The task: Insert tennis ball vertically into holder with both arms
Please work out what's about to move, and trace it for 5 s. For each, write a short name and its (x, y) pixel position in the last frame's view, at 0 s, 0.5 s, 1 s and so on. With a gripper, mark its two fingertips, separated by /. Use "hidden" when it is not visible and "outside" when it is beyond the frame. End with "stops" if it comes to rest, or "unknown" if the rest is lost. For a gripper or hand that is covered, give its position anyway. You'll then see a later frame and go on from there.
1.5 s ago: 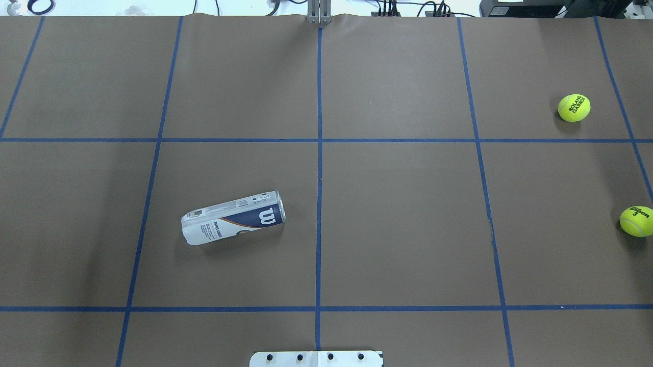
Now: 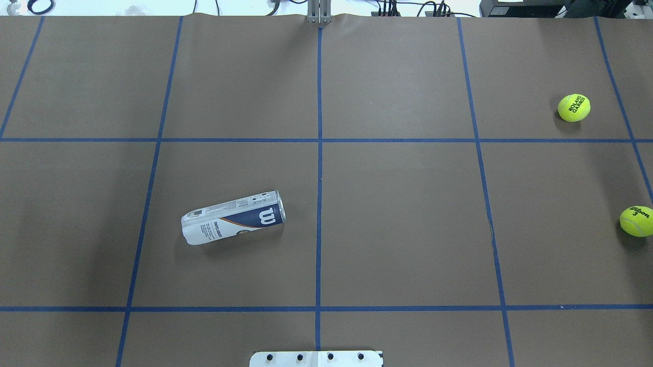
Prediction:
robot's left gripper: outside outside (32, 24)/(55, 54) (169, 49)/(186, 85) (244, 122)/(254, 158) (269, 173)/(277, 210) (272, 184)/(279, 220) (272, 192)/(279, 228) stops

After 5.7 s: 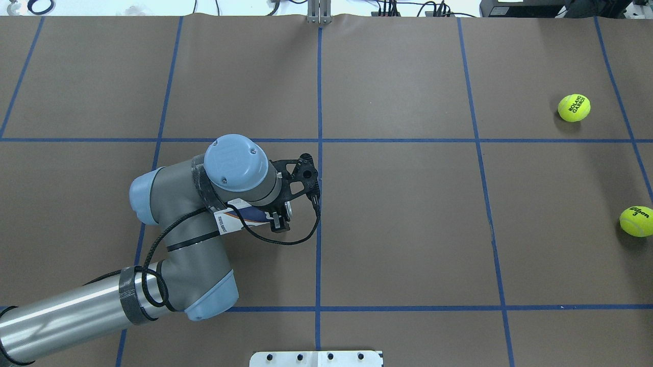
tennis ball can: (242, 214) (264, 182) (282, 151) (300, 121) (318, 91) (321, 104) (322, 125) (322, 146) (320, 151) (317, 152) (314, 153)
robot's left gripper: (280, 189)/(285, 219) (302, 150)/(311, 184) (334, 99)/(351, 135) (340, 50)/(365, 82) (322, 30)/(351, 57) (318, 66)/(343, 90) (318, 98)/(340, 121) (322, 108)/(344, 132) (317, 109)/(342, 137) (310, 112)/(335, 142) (308, 114)/(333, 144)

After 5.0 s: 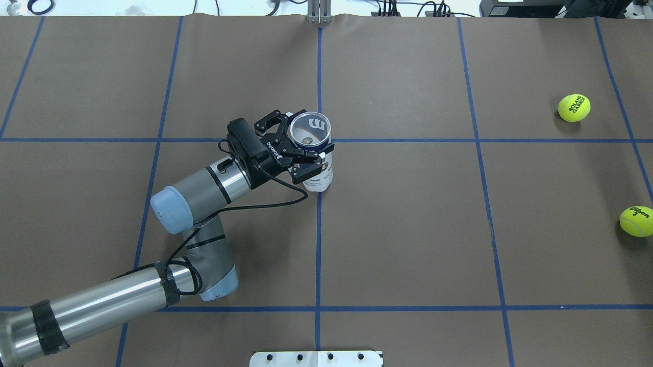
yellow Wilson tennis ball: (638, 221) (638, 221) (638, 221) (638, 221) (638, 221) (638, 221) (638, 221) (638, 221) (620, 203) (579, 174) (513, 134)
robot's left gripper: (308, 114)/(333, 144) (312, 118)/(337, 148) (318, 129)/(343, 160) stops
robot's right gripper: outside outside outside (650, 152)/outside (635, 184)/outside (629, 212)/outside (621, 221)/outside (616, 226)/(651, 222) (604, 219)/(630, 215) (565, 170)/(590, 168) (511, 117)/(539, 120)

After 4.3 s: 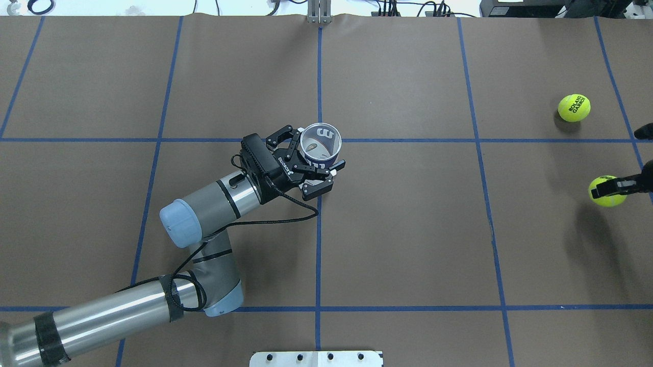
yellow Wilson tennis ball: (607, 191) (541, 151) (475, 111) (409, 106) (343, 110) (316, 120) (319, 134) (322, 147) hidden hidden hidden
robot's right gripper: (585, 195)/(609, 192) (535, 136)/(561, 136) (462, 104)/(492, 111) (361, 95)/(394, 107) (301, 101)/(335, 115) (296, 116)/(330, 129) (297, 122)/(335, 136) (293, 118)/(340, 135) (304, 119)/(352, 134) (374, 104)/(421, 108) (462, 85)/(505, 81)

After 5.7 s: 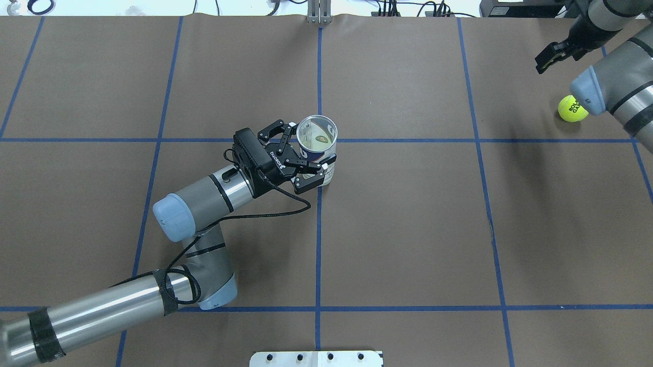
yellow Roland Garros tennis ball: (573, 108) (574, 108) (574, 108) (573, 104) (565, 86) (535, 76) (461, 82) (392, 98) (361, 110) (330, 122) (317, 133)
robot's right gripper: (532, 75)/(565, 63) (550, 94)/(580, 80) (549, 117)/(578, 102) (553, 124)/(580, 109) (547, 104)/(569, 95) (511, 89)/(535, 84) (439, 88)/(464, 92) (369, 103)/(400, 112) (325, 121)/(359, 129) (302, 127)/(336, 135) (293, 124)/(340, 134)

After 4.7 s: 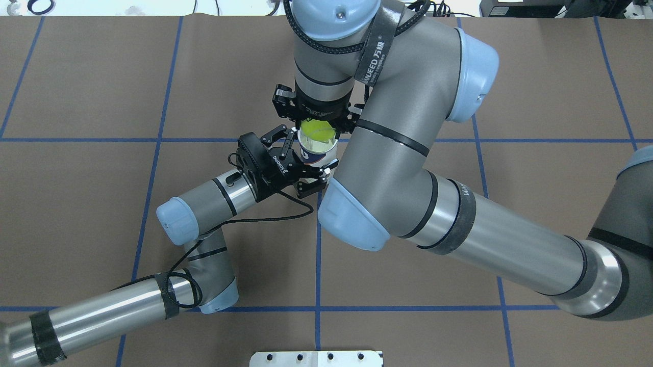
yellow Roland Garros tennis ball: (317, 127) (317, 136) (317, 145) stops
robot's left gripper: (313, 129)/(337, 160) (313, 129)/(337, 160) (313, 128)/(337, 159) (312, 126)/(337, 157) (305, 123)/(328, 155) (290, 120)/(312, 155) (258, 104)/(279, 140) (189, 70)/(211, 103) (105, 38)/(125, 68) outside/(41, 26) outside
robot's right gripper: (299, 127)/(334, 135) (292, 123)/(340, 134) (304, 112)/(353, 120) (386, 83)/(431, 83) (469, 65)/(511, 59) (511, 51)/(550, 44) (586, 56)/(621, 46) outside outside outside outside

